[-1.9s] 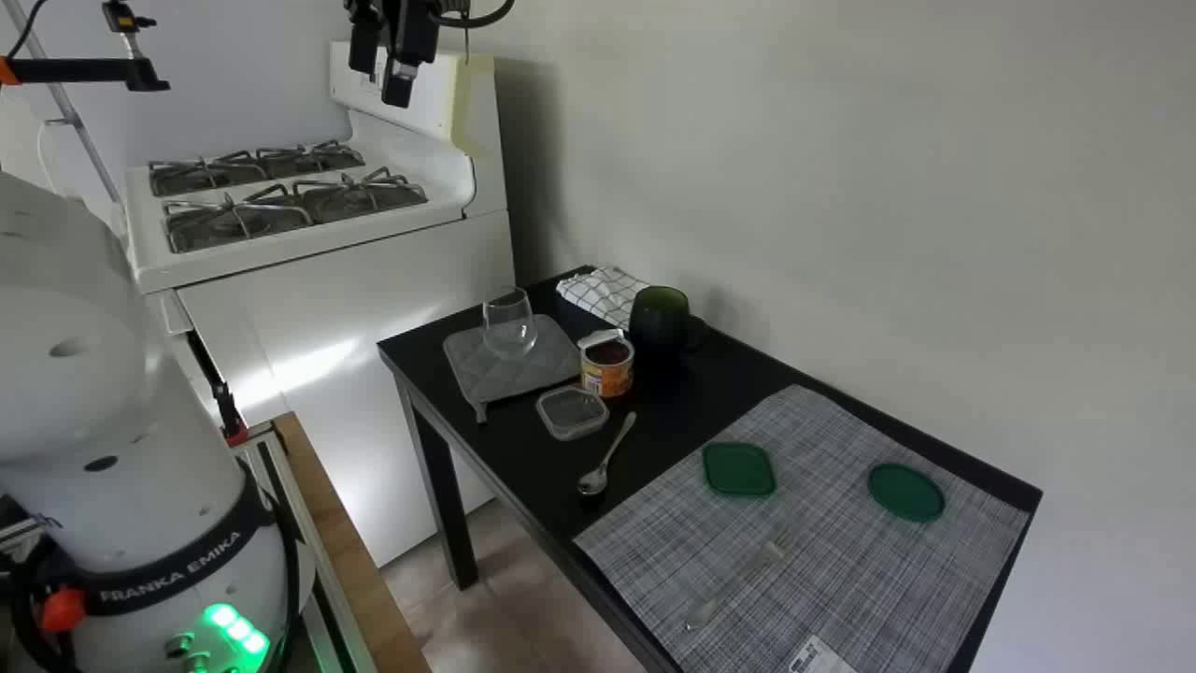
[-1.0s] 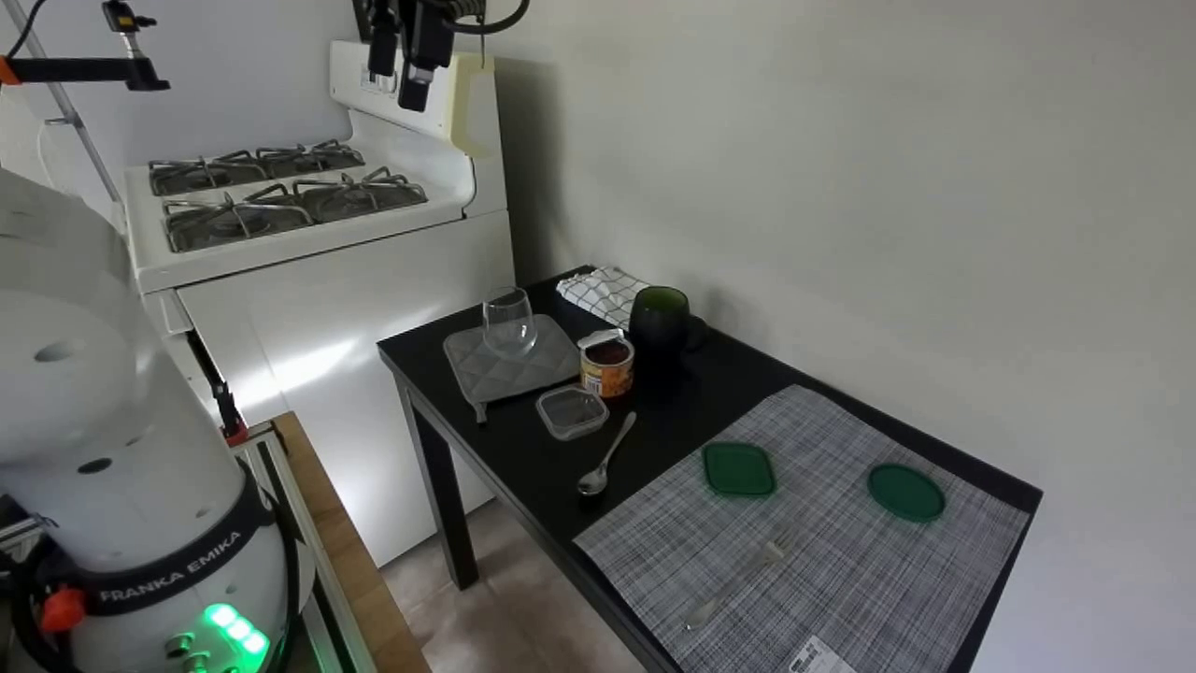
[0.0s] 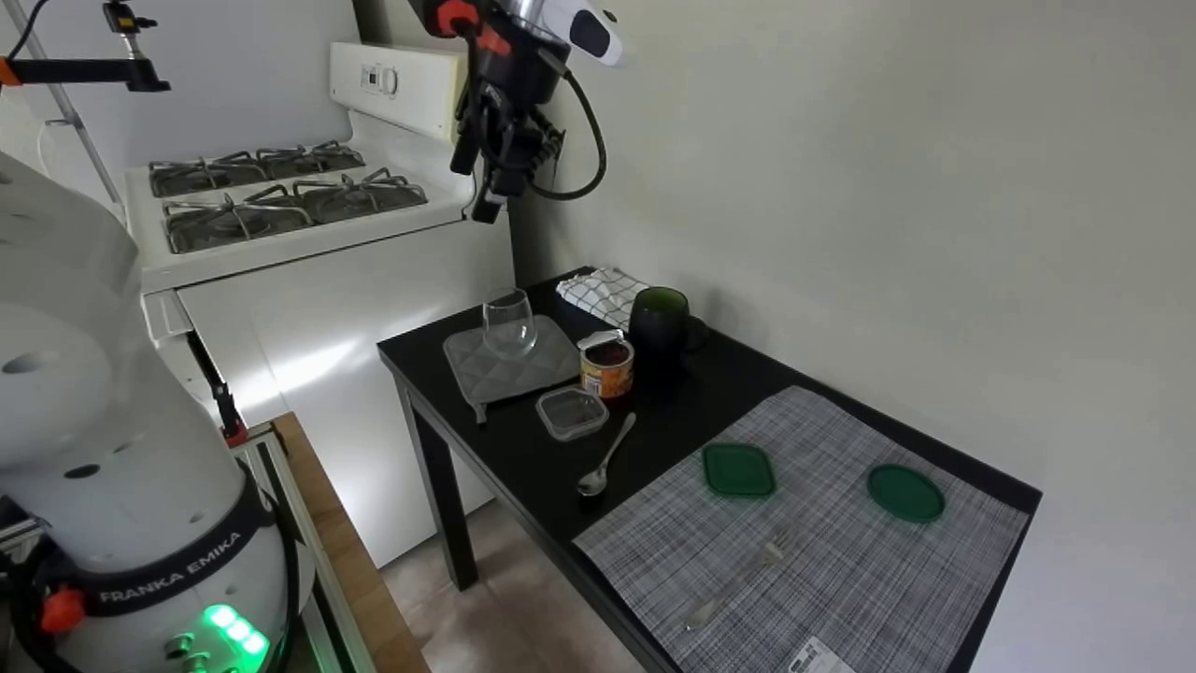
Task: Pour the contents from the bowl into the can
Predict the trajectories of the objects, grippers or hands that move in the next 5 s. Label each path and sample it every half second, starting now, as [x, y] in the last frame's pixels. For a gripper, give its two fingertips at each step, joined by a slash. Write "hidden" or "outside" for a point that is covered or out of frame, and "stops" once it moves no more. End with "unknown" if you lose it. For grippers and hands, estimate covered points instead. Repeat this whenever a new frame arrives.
clear plastic bowl: [572, 411] [572, 411] [572, 411] [572, 411] [572, 411] [572, 411] [572, 411] [571, 409] [566, 380] [560, 351] [559, 324]
gripper: [484, 222]/[462, 178] [559, 289]/[528, 240] [581, 388]/[560, 335] [585, 401]/[567, 348] [608, 437]/[594, 388] [595, 449]/[584, 414] [586, 442]/[581, 429] [596, 436]/[594, 432] [613, 423]/[612, 419] [602, 396]/[600, 393] [575, 341]/[573, 339]

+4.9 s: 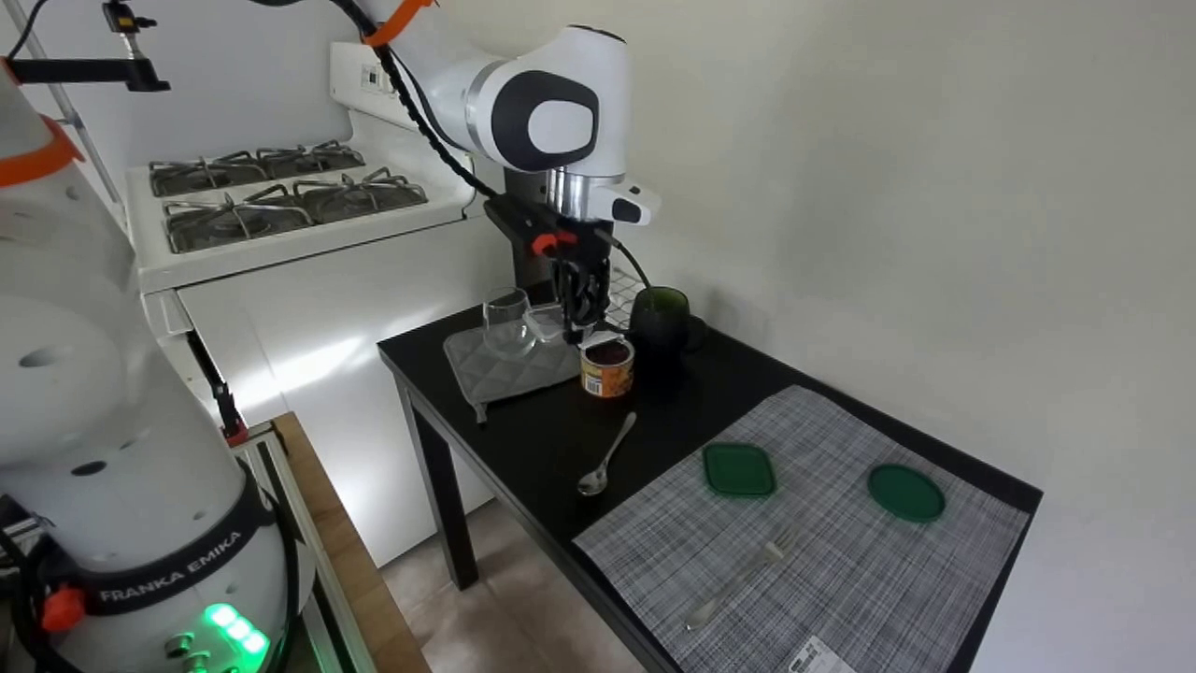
clear plastic bowl: [555, 325] [587, 316] [611, 309] [606, 315] [594, 326] [595, 328] [605, 325] [607, 323] [606, 316] [606, 305] [607, 293]
gripper: [575, 344]/[573, 341] [592, 334]/[590, 332] [642, 318]/[640, 316] [611, 323]/[610, 322] [609, 328]/[608, 328] [608, 317]/[607, 318] [622, 310]/[621, 312] [622, 307]/[621, 310] [619, 293]/[619, 297] [623, 285]/[622, 289] [614, 262]/[613, 267]

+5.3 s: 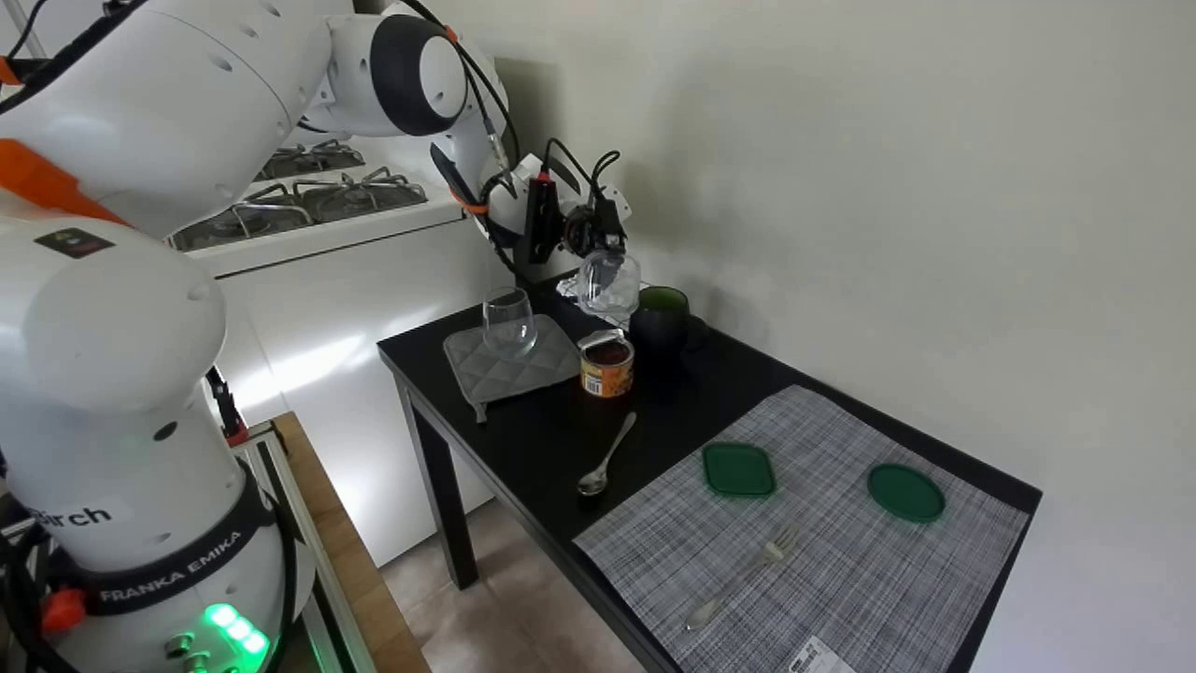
clear plastic bowl: [609, 286] [609, 274] [611, 285] [612, 297] [631, 307] [663, 321] [695, 345] [728, 354] [757, 366] [785, 380] [809, 411]
gripper: [621, 251]/[620, 256] [624, 245]/[623, 250] [627, 225]/[625, 229] [627, 279]/[625, 282] [627, 296]/[625, 297] [688, 334]/[687, 333] [703, 370]/[703, 367] [727, 372]/[727, 369] [761, 385]/[761, 382] [782, 409]/[782, 405] [802, 445]/[803, 441]

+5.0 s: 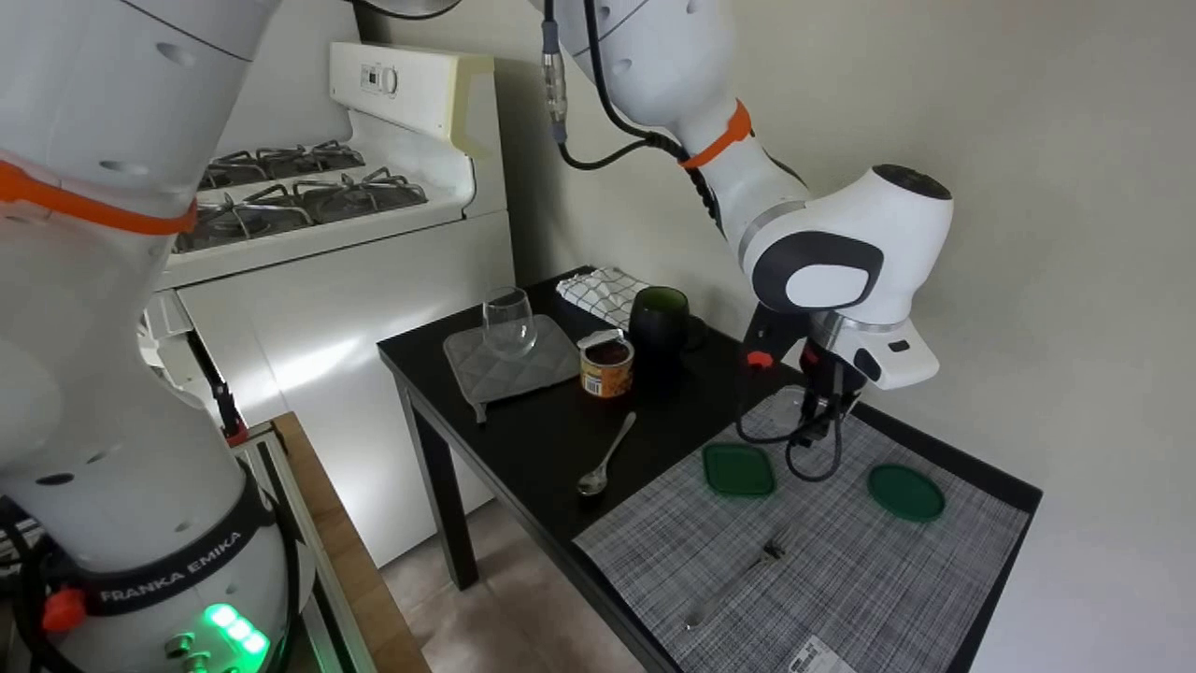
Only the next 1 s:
gripper: [802, 445]/[803, 441] [805, 465]/[809, 449] [791, 438]/[791, 397]

